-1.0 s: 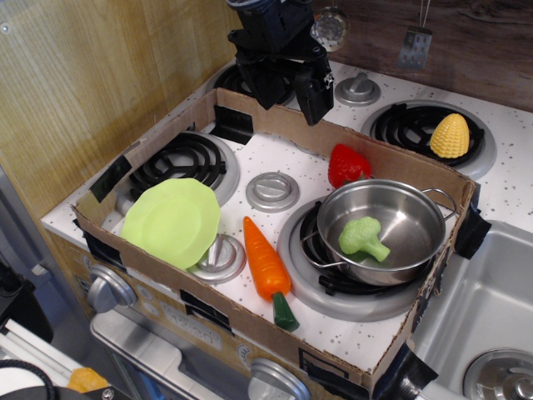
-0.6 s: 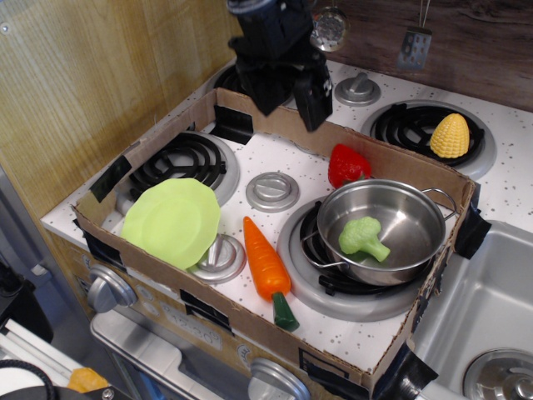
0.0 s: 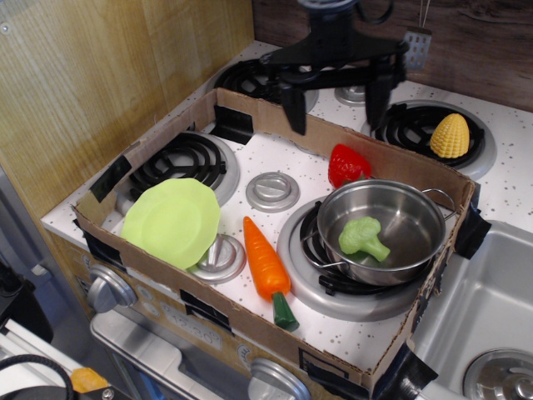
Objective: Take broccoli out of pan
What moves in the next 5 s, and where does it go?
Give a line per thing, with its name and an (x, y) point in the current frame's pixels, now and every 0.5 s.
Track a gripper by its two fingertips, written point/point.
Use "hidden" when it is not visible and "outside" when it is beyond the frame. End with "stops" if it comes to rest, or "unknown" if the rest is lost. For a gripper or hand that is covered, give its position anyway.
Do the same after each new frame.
green toy broccoli: (363, 238) (363, 238) (363, 238) (365, 238) (373, 235) (368, 219) (326, 151) (289, 107) (266, 153) stops
black robot gripper: (300, 134)/(375, 127) (330, 151)/(398, 135) (336, 206)/(408, 193) (341, 235)/(412, 224) (343, 245)/(413, 238) (339, 231)/(390, 225) (298, 162)/(348, 157) (262, 114)/(310, 112) (248, 157)/(285, 159) (255, 153)/(293, 162) (239, 145)/(286, 153)

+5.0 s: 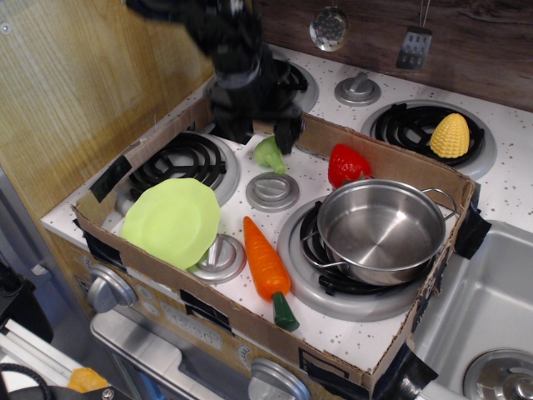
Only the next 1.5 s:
black robot gripper: (239, 145)/(286, 153) (233, 115)/(289, 120) (222, 112)/(279, 113) (230, 113)/(286, 115)

